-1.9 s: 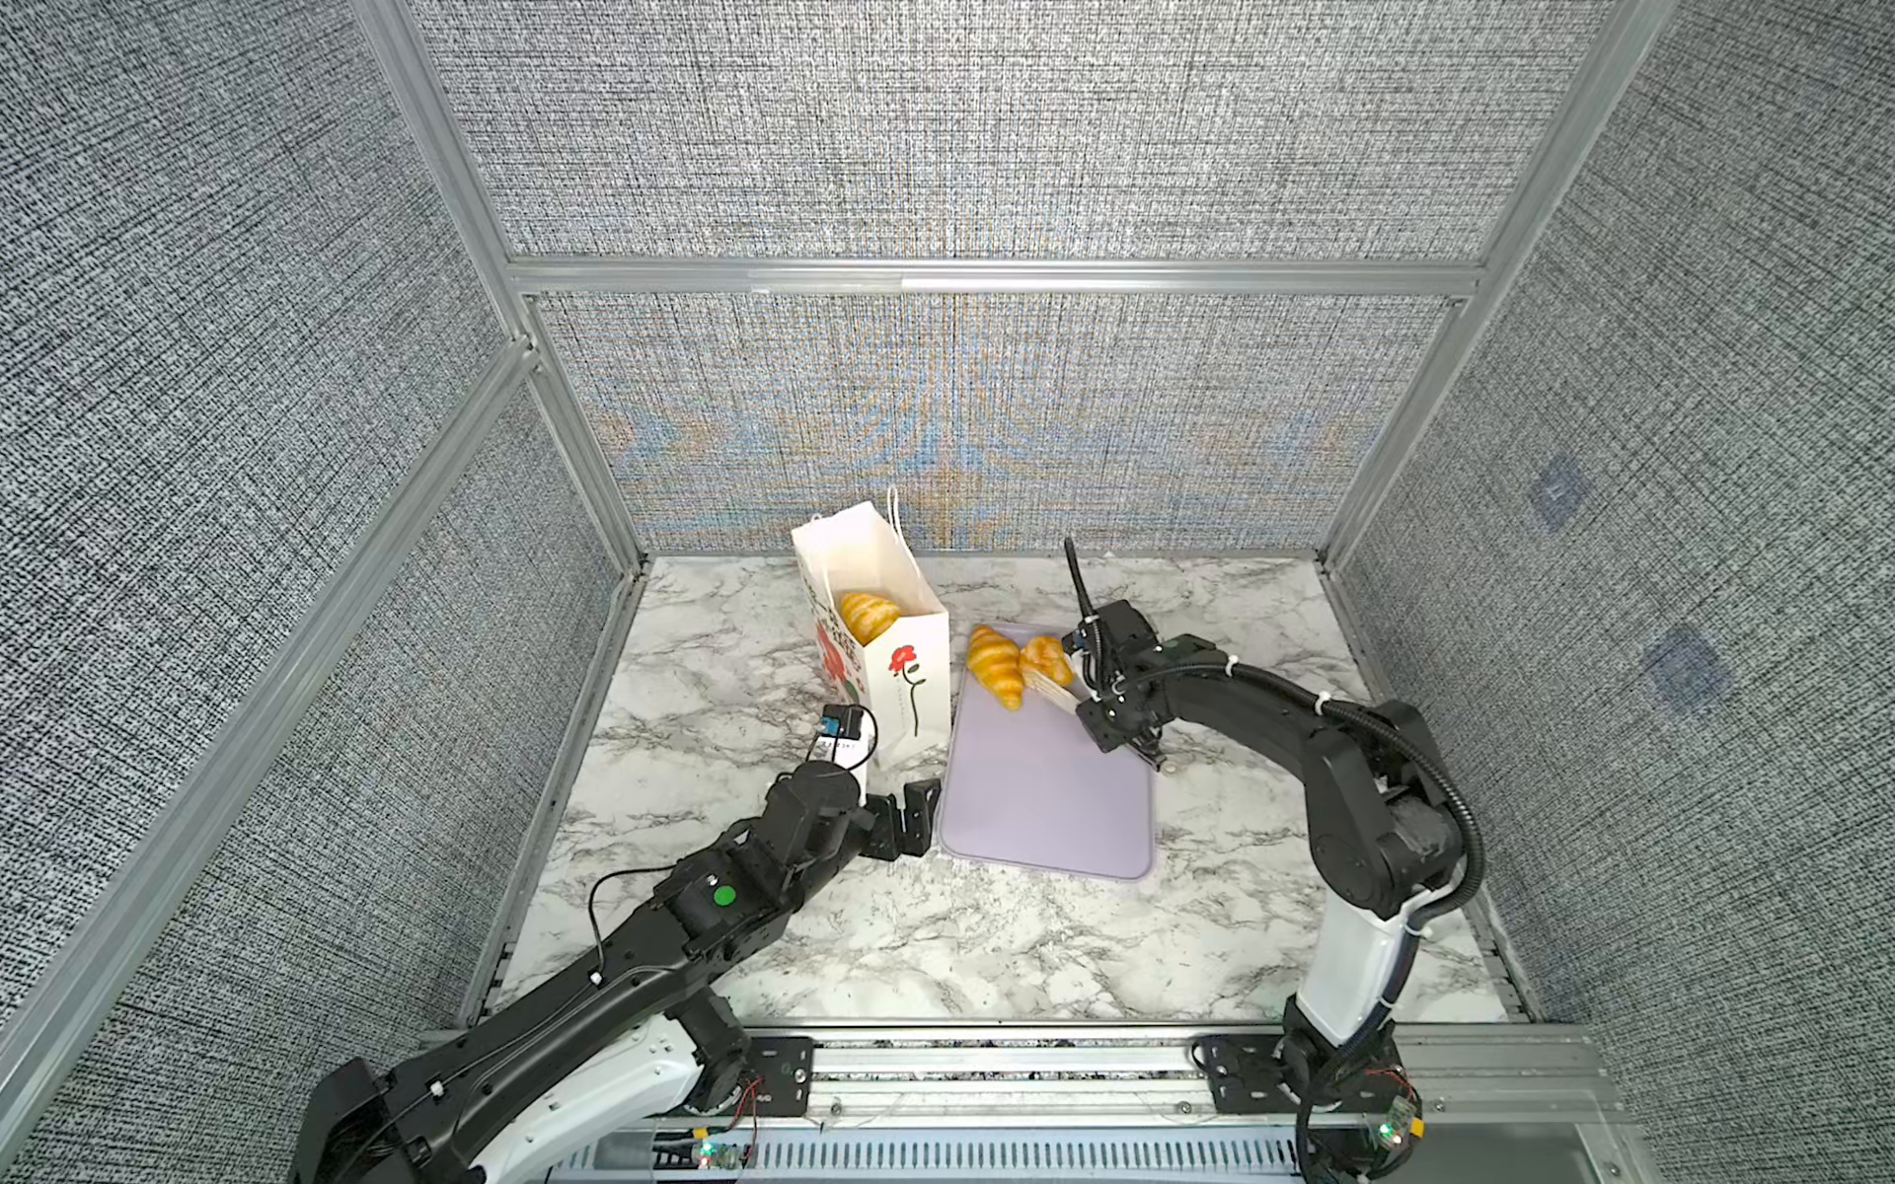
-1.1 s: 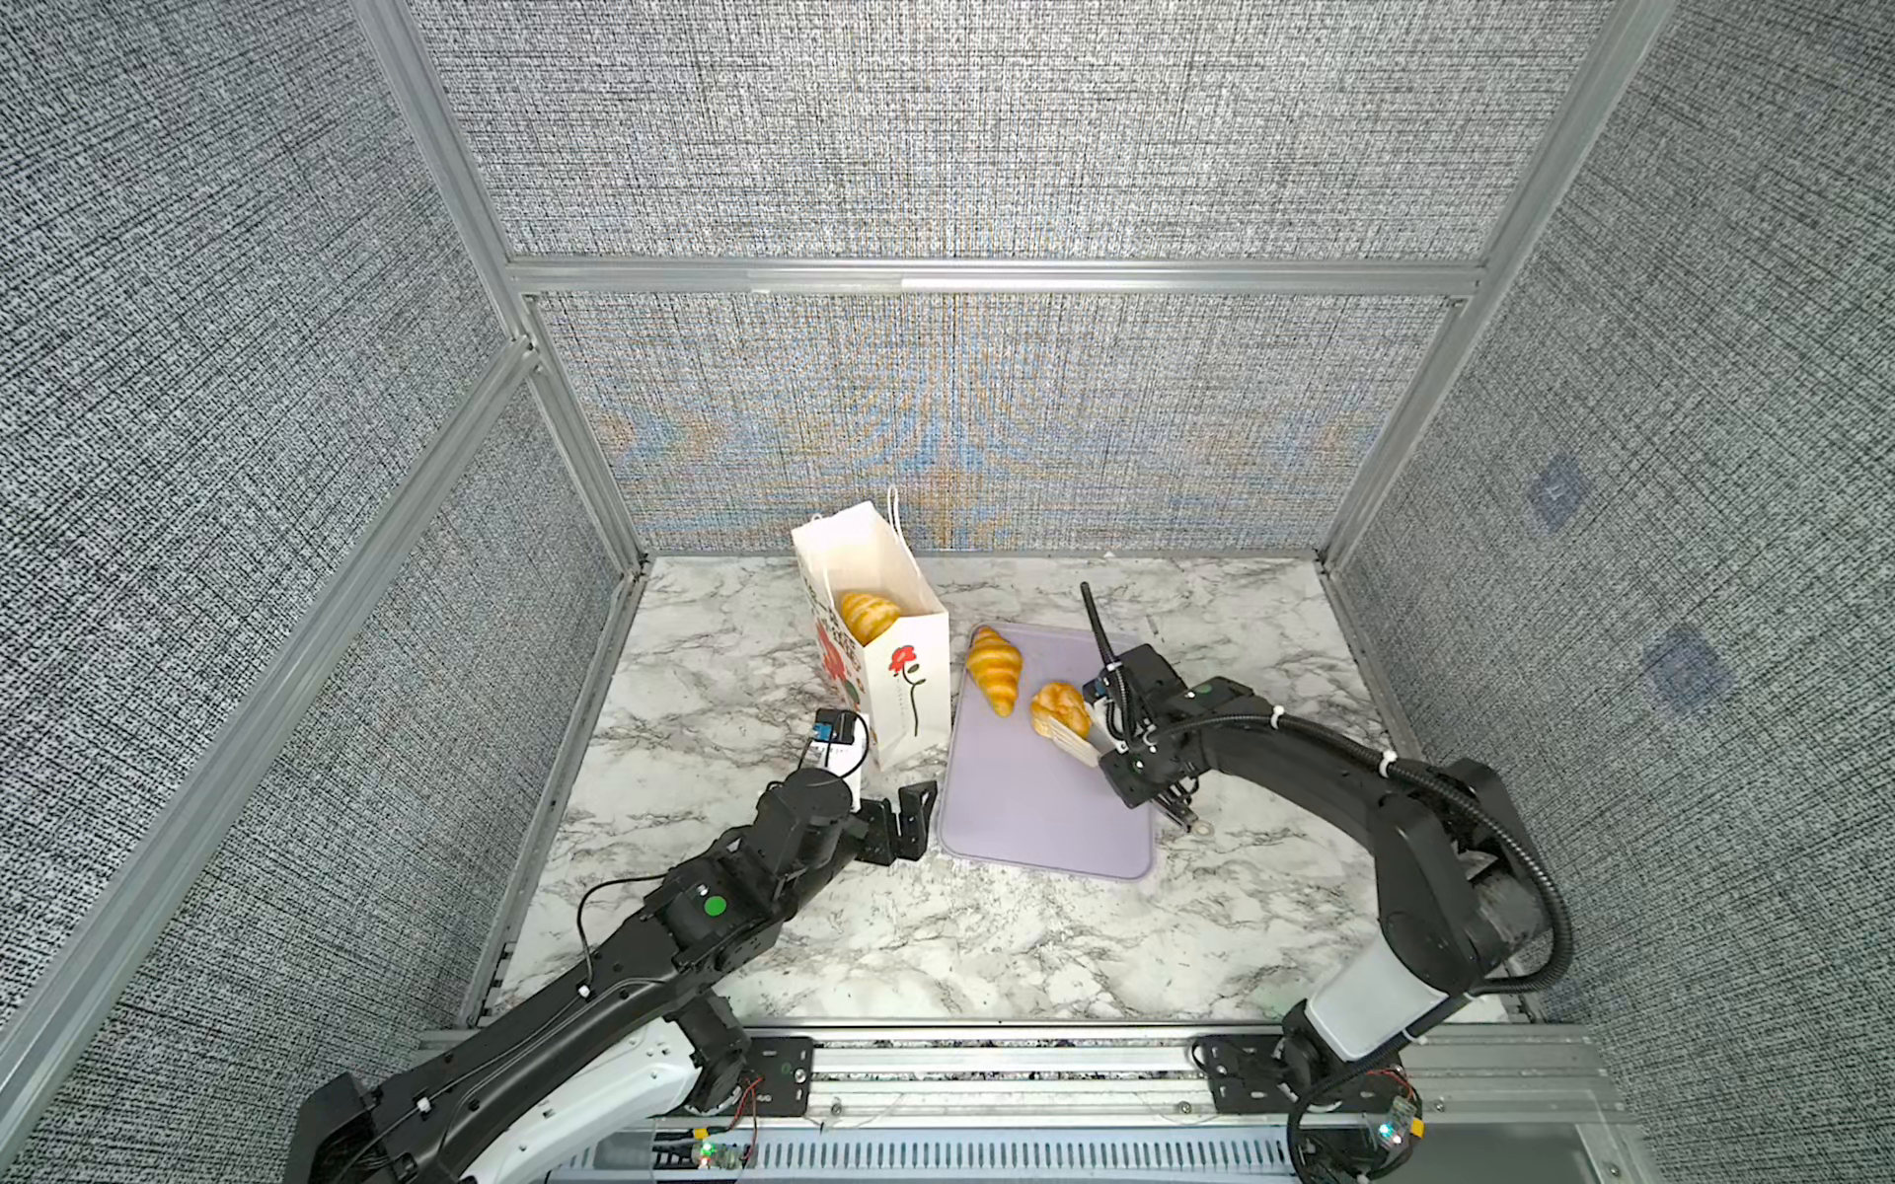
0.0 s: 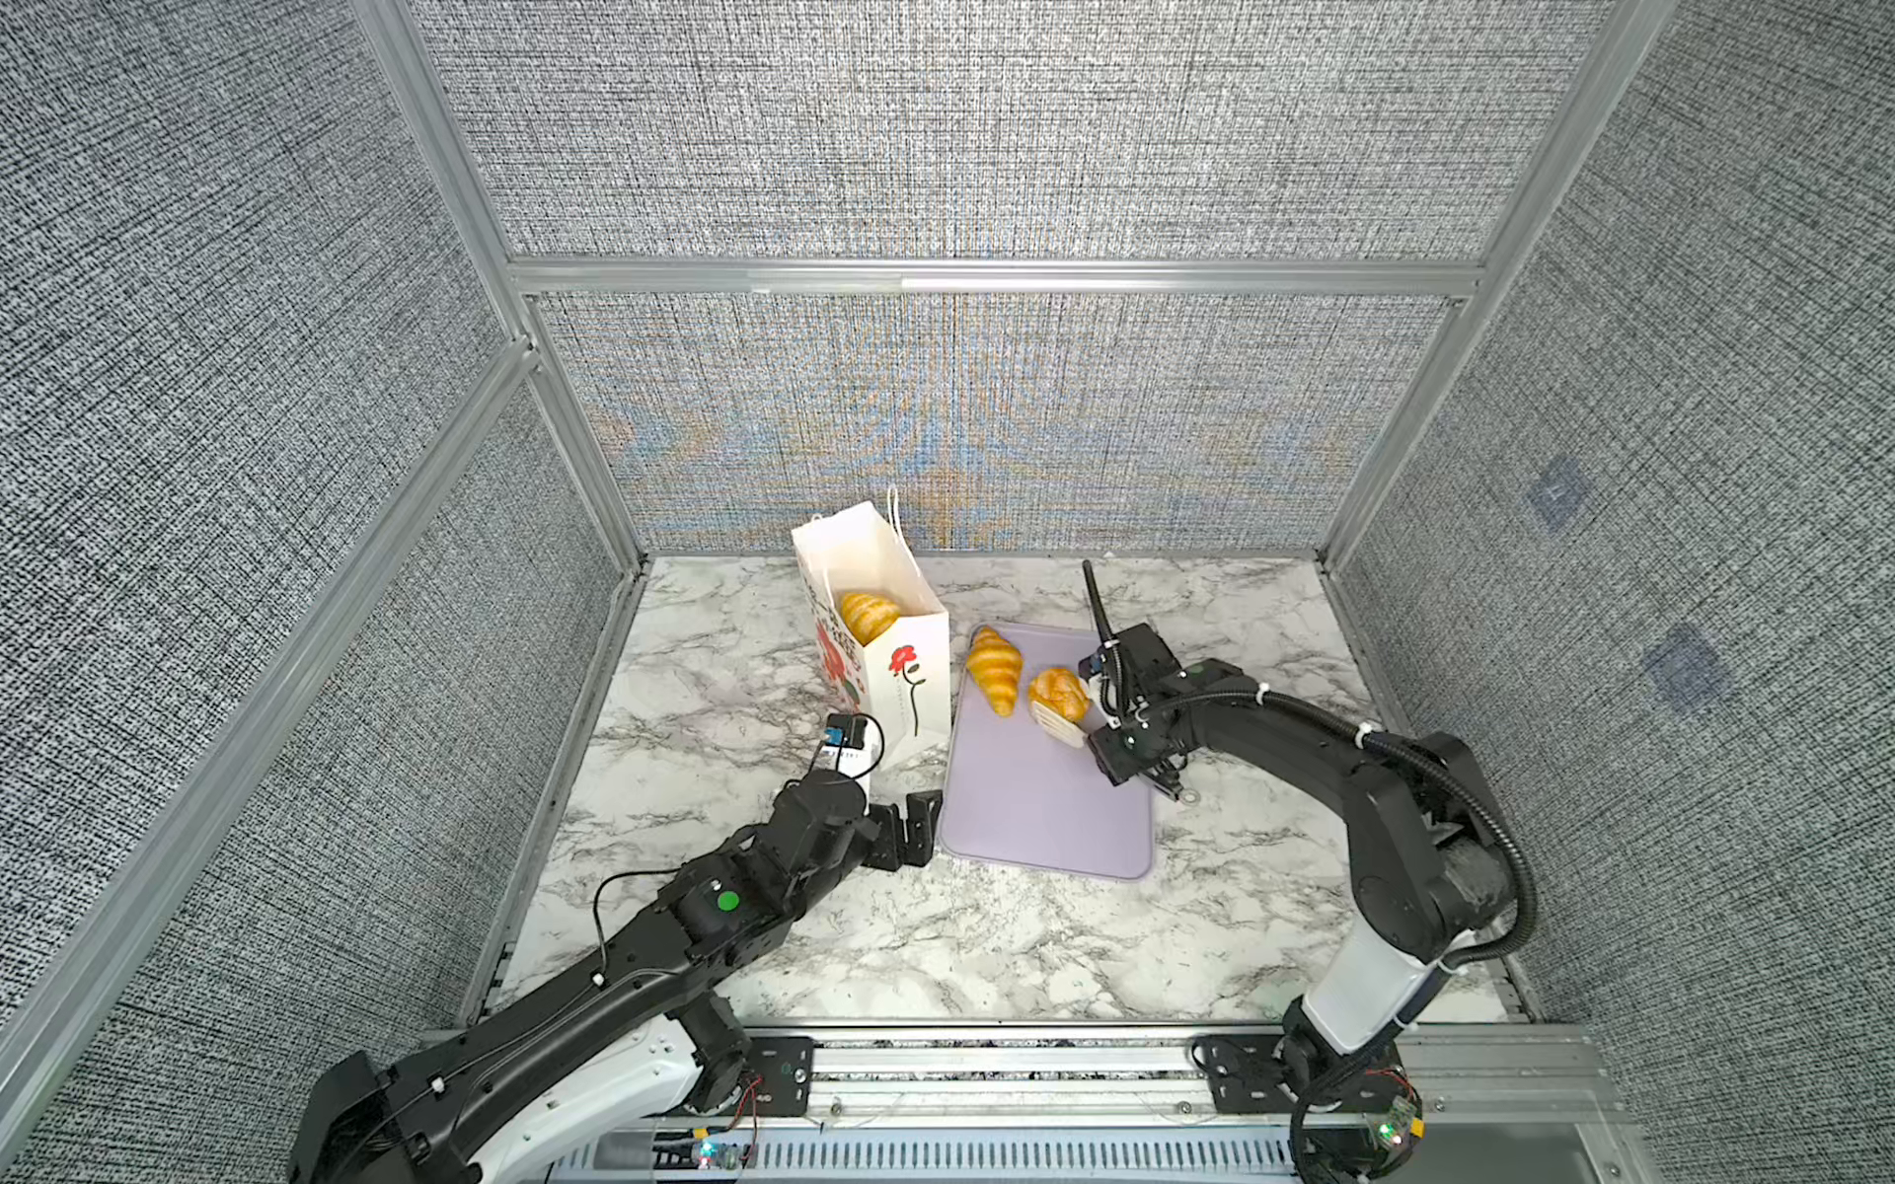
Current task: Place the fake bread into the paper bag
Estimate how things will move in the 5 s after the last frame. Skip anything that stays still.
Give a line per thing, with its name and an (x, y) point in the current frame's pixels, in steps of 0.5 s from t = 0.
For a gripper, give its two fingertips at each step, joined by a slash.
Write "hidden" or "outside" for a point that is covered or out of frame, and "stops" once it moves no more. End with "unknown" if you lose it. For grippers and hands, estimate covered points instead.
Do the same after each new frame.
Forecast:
round knotted bread roll: (1057, 696) (1057, 693) (1065, 690) (1053, 679) (1036, 665) (1010, 643) (971, 619) (910, 590) (882, 574) (879, 616) (876, 619)
white-tipped tongs: (1110, 740) (1110, 737) (1121, 734) (1109, 729) (1097, 723) (1078, 709) (1047, 695) (993, 663) (962, 643) stops
left gripper: (873, 773)/(939, 793) (873, 770)/(942, 790) (871, 770)/(939, 790) (863, 764)/(931, 781) (854, 754)/(922, 769) (840, 744)/(908, 756) (828, 735)/(896, 747) (809, 734)/(879, 744) (800, 740)/(872, 749) stops
right gripper: (1093, 743)/(1119, 728) (1093, 740)/(1119, 725) (1103, 737)/(1130, 723) (1097, 737)/(1126, 720) (1086, 737)/(1118, 717) (1066, 727)/(1101, 703) (1035, 712)/(1070, 689) (977, 683)/(1012, 657) (943, 662)/(978, 637) (933, 657)/(981, 624) (945, 655)/(996, 623)

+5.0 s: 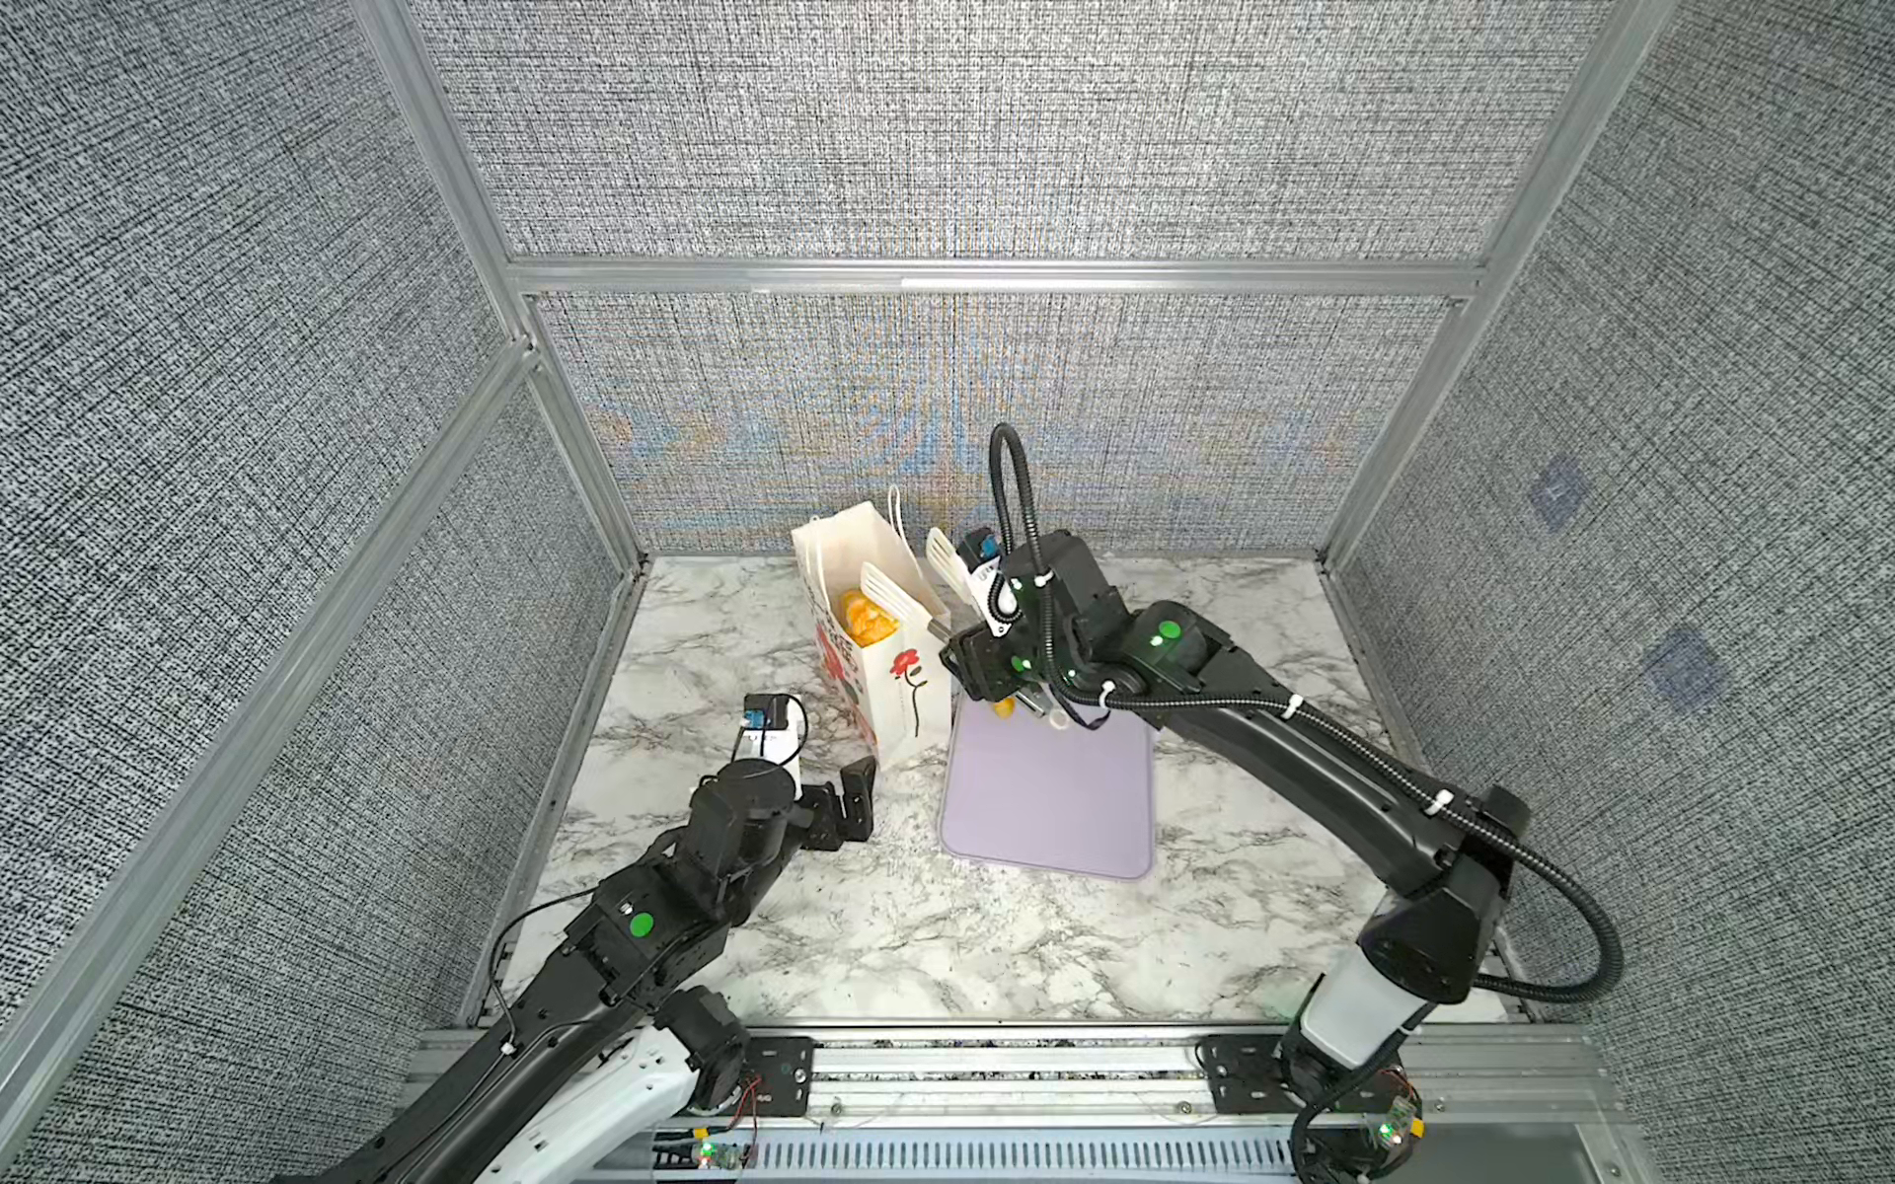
white-tipped tongs: (971, 633) (986, 651) (1024, 669) (1087, 681) (1104, 702) (1100, 714) (1074, 723) (1046, 721) (1035, 717) (1040, 718) (1059, 711)
right gripper: (944, 654)/(995, 622) (959, 672)/(1010, 639) (1001, 687)/(1051, 657) (1069, 696)/(1116, 672) (1081, 713)/(1128, 696) (1074, 724)/(1120, 706) (1049, 728)/(1092, 710) (1020, 724)/(1061, 708) (1015, 718)/(1048, 705) (1022, 716)/(1047, 704) (1041, 708)/(1064, 696)

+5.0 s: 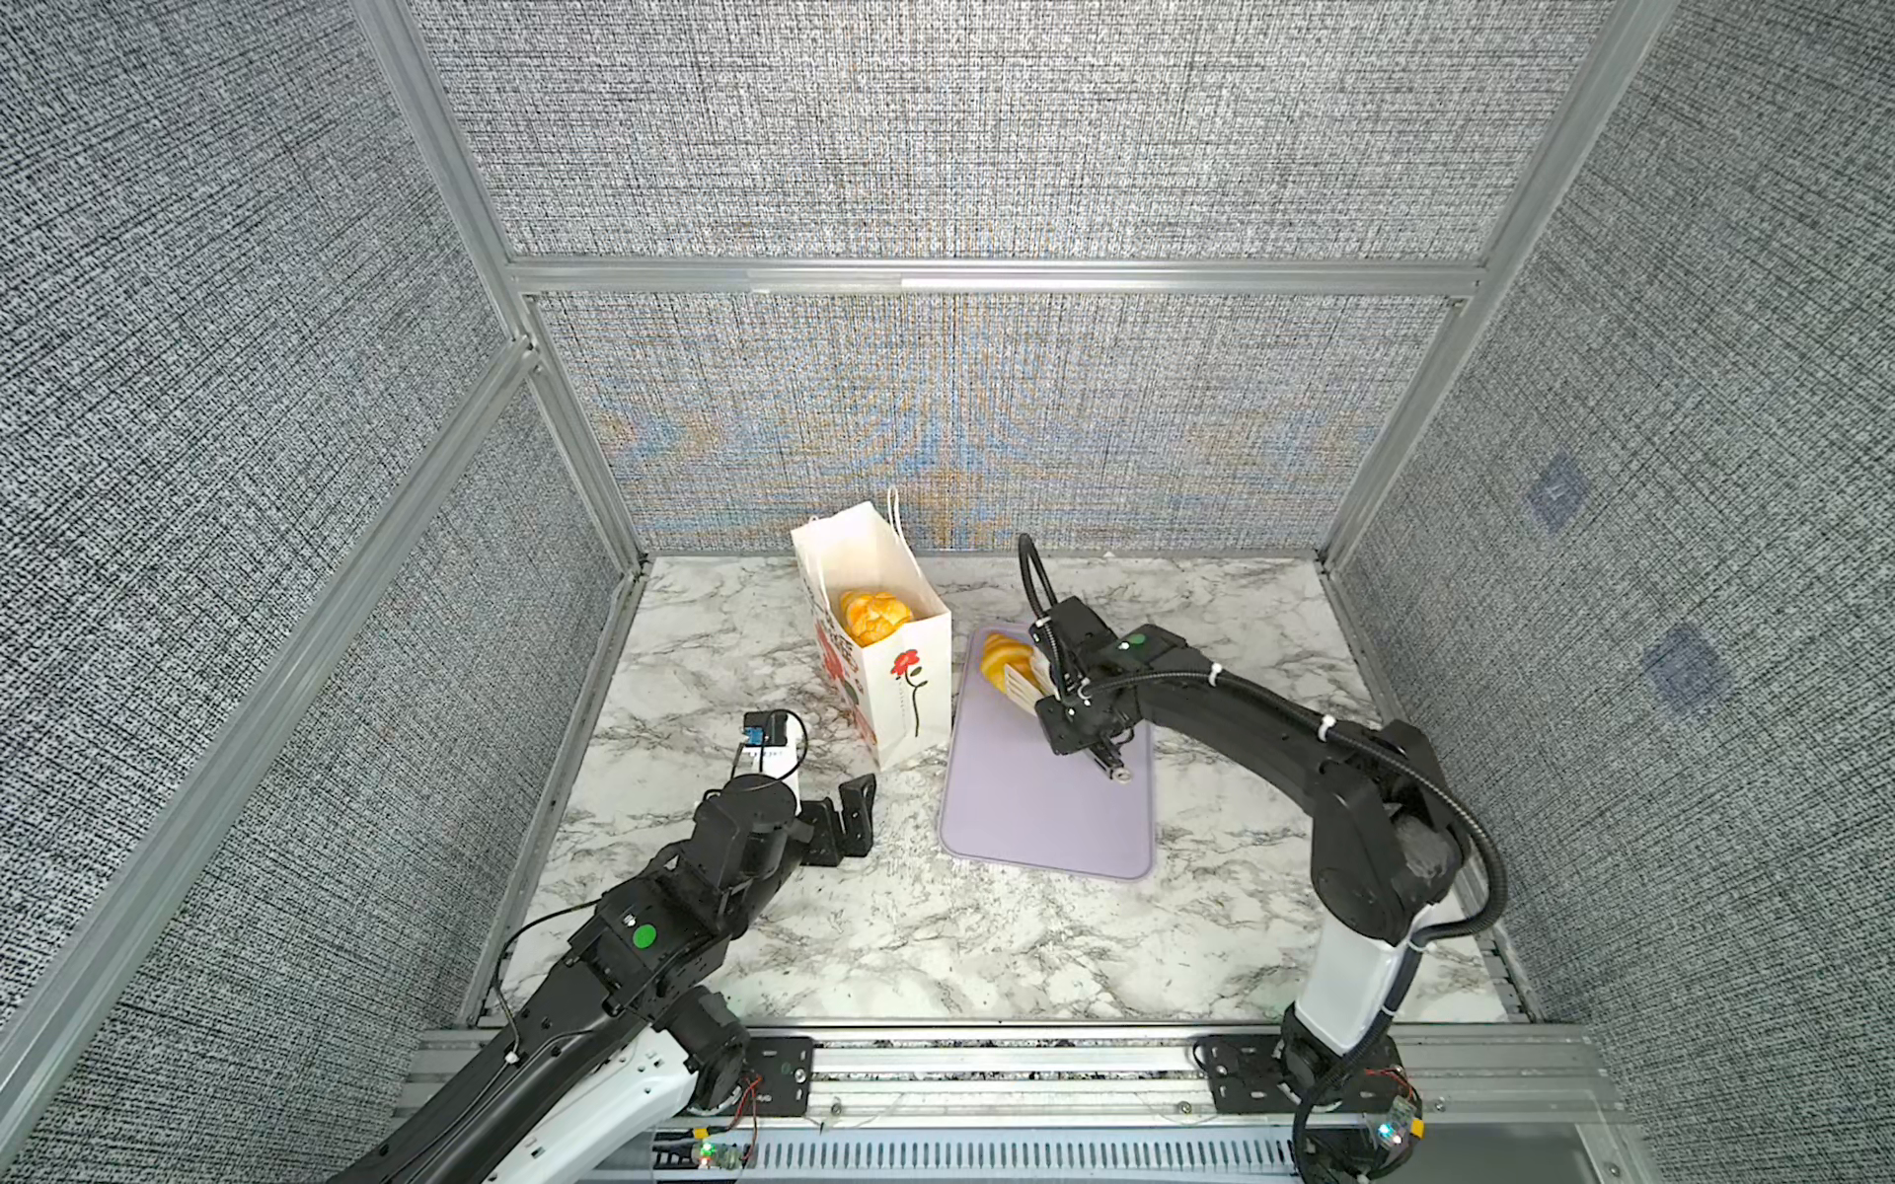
golden croissant: (1007, 666) (1013, 604) (992, 515) (885, 531) (864, 529) (856, 556) stops
white-tipped tongs: (1060, 710) (1081, 672) (1081, 625) (997, 643) (962, 628) (944, 620) (943, 616) (1045, 641) (1181, 717) (1199, 739) (1196, 747)
left gripper: (800, 764)/(871, 776) (796, 758)/(868, 770) (796, 755)/(868, 767) (794, 755)/(865, 767) (789, 761)/(860, 773) (784, 766)/(855, 777) (779, 769)/(850, 778) (766, 770)/(837, 773) stops
right gripper: (1042, 707)/(1066, 696) (1066, 678)/(1093, 663) (1066, 645)/(1099, 625) (980, 656)/(1010, 635) (945, 638)/(974, 619) (924, 625)/(953, 607) (920, 624)/(960, 599) (1023, 650)/(1070, 629) (1160, 718)/(1205, 710) (1180, 743)/(1221, 737) (1174, 755)/(1217, 749)

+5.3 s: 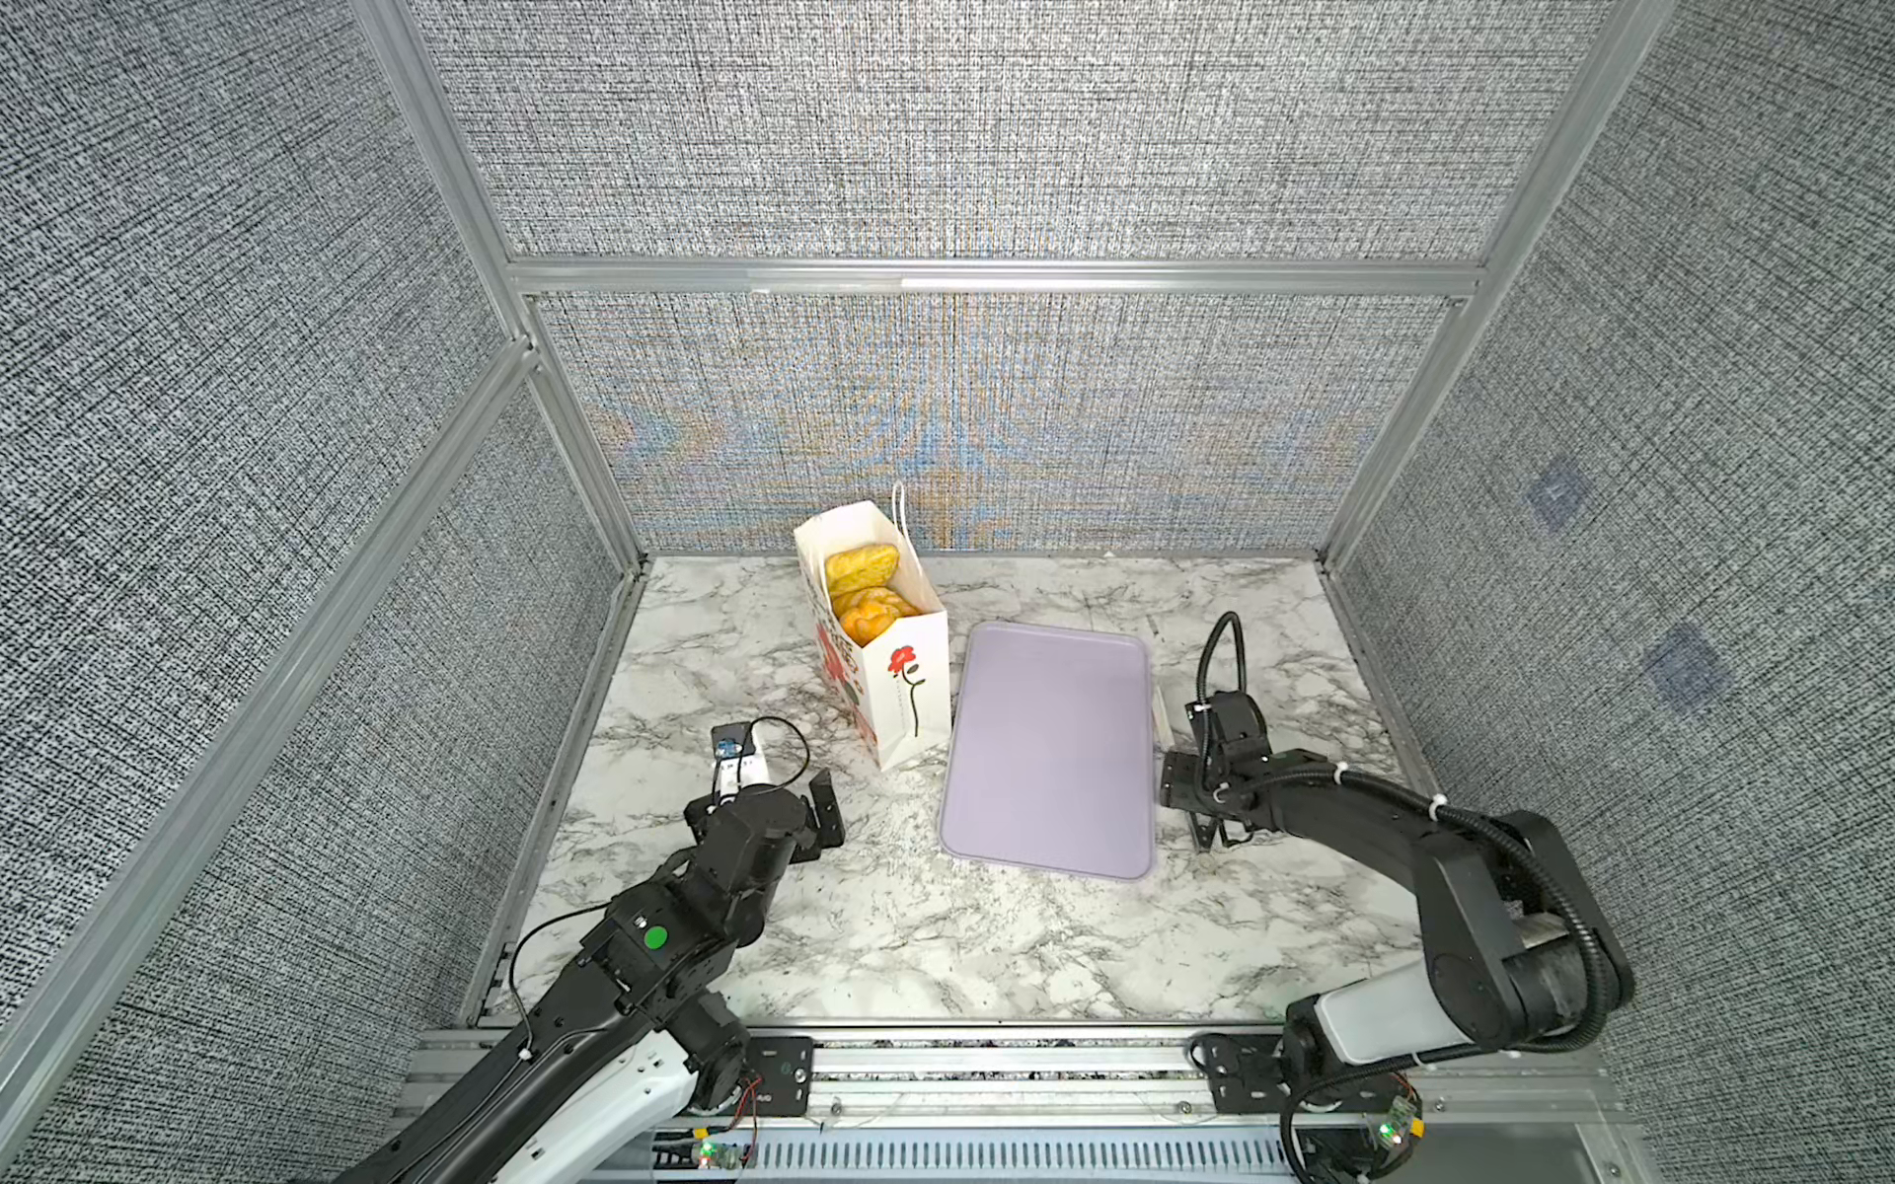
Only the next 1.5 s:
left gripper: (752, 770)/(823, 773) (737, 770)/(811, 764) (689, 773)/(779, 750) (660, 765)/(754, 741)
right gripper: (1167, 758)/(1214, 752) (1158, 755)/(1223, 752) (1190, 761)/(1268, 758) (1218, 743)/(1306, 748)

